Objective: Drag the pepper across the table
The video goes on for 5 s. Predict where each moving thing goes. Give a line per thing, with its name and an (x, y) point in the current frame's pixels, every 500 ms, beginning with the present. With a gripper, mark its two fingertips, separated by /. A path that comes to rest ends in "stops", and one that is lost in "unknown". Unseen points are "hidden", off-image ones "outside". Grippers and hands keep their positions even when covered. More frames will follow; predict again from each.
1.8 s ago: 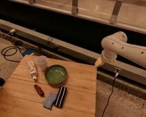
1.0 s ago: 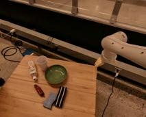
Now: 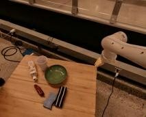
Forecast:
robot's right gripper: (95, 67)/(111, 64) (94, 67)/(109, 64) (80, 67)/(93, 61) (69, 74)/(81, 65) (69, 74)/(81, 65) (64, 73)/(75, 65) (55, 74)/(66, 65) (45, 80)/(55, 69) (44, 80)/(53, 69) (43, 80)/(52, 69) (34, 84)/(42, 72)

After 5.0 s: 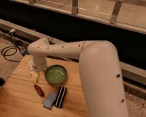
dark red pepper: (39, 91) (39, 91) (39, 91) (39, 91) (39, 91) (39, 91) (39, 91) (39, 91) (40, 90) (37, 89) (35, 86)
robot's right gripper: (34, 84)/(42, 72) (30, 92)/(38, 79) (31, 96)/(39, 83) (31, 96)/(39, 83) (30, 96)/(38, 83) (30, 97)/(38, 84) (31, 97)/(39, 85) (33, 96)/(39, 87) (36, 92)/(37, 90) (34, 91)/(34, 90) (32, 87)/(32, 86)

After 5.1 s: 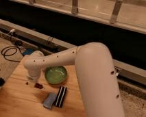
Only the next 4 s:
dark red pepper: (35, 85) (36, 88) (28, 85) (21, 85) (18, 84) (15, 84) (13, 83) (13, 83) (14, 85)
robot's right gripper: (32, 87)/(32, 86) (32, 89)/(33, 89) (25, 88)/(25, 87) (15, 87)/(15, 87) (15, 87)/(16, 86) (12, 87)/(13, 86) (9, 87)/(10, 85) (9, 90)/(10, 81) (9, 91)/(10, 80)

